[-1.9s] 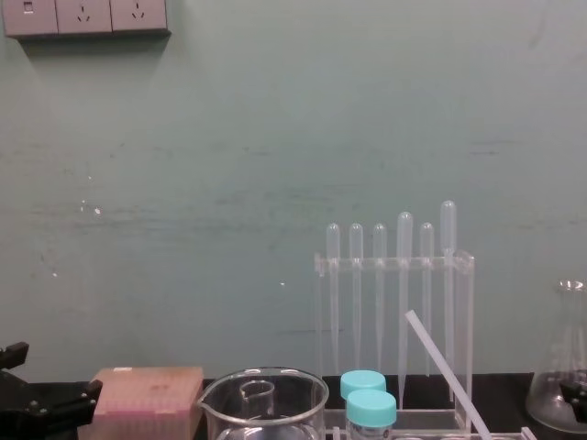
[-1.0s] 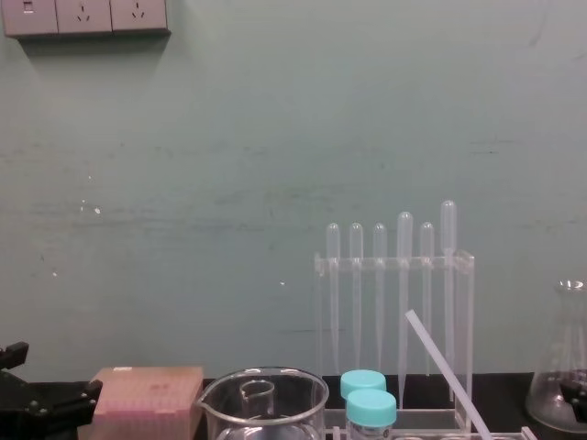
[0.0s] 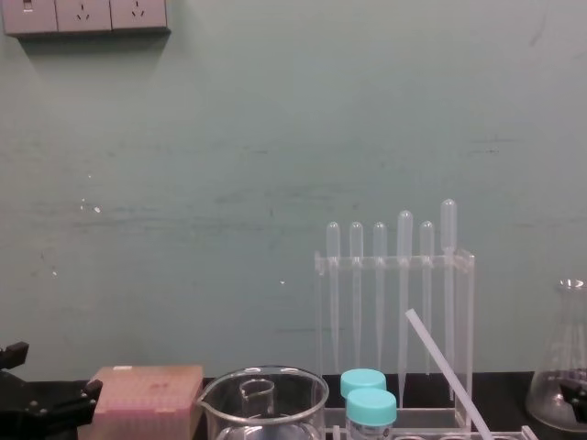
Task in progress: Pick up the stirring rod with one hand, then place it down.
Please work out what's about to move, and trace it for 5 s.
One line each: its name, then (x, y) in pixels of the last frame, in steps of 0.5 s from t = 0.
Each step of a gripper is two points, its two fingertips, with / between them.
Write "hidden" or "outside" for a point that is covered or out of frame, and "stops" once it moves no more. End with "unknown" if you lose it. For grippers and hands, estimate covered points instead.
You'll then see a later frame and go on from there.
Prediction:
white plastic stirring rod: (474, 417) (474, 417) (474, 417) (474, 417) (474, 417) (474, 417) (474, 417) (475, 417) (475, 416) (485, 365) (502, 289)
right black gripper: (565, 389)/(585, 345) (571, 376)/(585, 332) (485, 312)/(534, 259) (436, 313)/(491, 268) (412, 359)/(455, 331) (401, 379)/(440, 359) (405, 380)/(439, 362) (414, 375)/(434, 364) (424, 370)/(430, 366) (435, 312)/(443, 306) (459, 230)/(468, 223)

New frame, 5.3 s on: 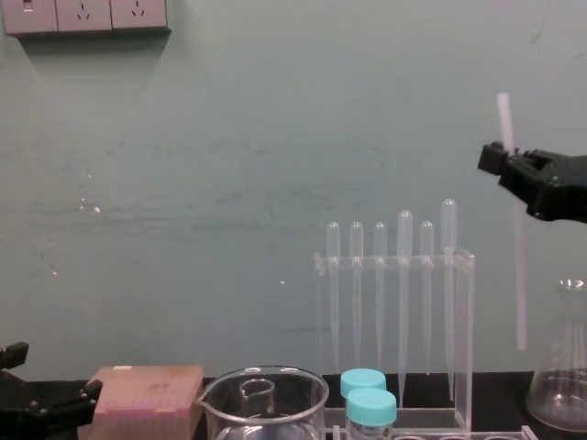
white plastic stirring rod: (517, 221) (531, 249) (542, 272) (541, 270) (541, 270) (541, 269) (541, 269) (541, 269) (540, 270) (533, 280) (515, 308)
right black gripper: (485, 159)/(495, 152) (499, 187)/(511, 180) (511, 209)/(523, 201) (510, 207)/(522, 200) (510, 206)/(522, 199) (510, 205)/(522, 199) (510, 205)/(522, 199) (510, 205)/(522, 199) (509, 206)/(521, 200) (499, 215)/(510, 207) (476, 241)/(487, 233)

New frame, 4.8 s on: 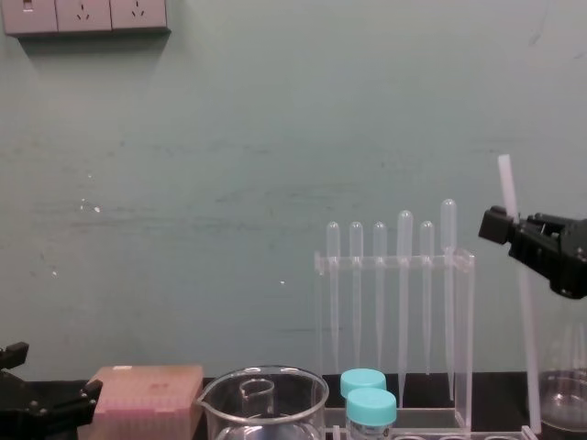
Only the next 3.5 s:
white plastic stirring rod: (524, 293) (502, 331) (485, 372) (482, 399) (482, 404) (479, 413) stops
right black gripper: (486, 225)/(497, 217) (462, 264)/(471, 255) (441, 308)/(448, 300) (434, 338)/(441, 331) (431, 342)/(442, 330) (421, 347)/(443, 325) (454, 310)/(492, 284) (515, 247)/(572, 219)

